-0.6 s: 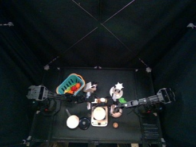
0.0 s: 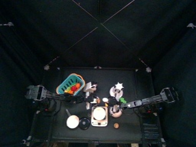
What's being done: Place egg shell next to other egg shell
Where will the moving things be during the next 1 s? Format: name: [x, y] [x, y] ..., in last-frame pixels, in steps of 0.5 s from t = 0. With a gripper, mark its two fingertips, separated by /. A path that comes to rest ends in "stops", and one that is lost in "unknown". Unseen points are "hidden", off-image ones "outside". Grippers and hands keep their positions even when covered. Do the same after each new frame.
brown egg shell half: [98, 101] [102, 114] [109, 118]
white toy egg: [105, 100] [109, 97] [110, 97]
left gripper: [98, 103]/[98, 99] [101, 116]/[103, 112] [108, 121]/[110, 116]
right gripper: [106, 98]/[105, 102] [110, 95]/[109, 99] [111, 95]/[110, 99]

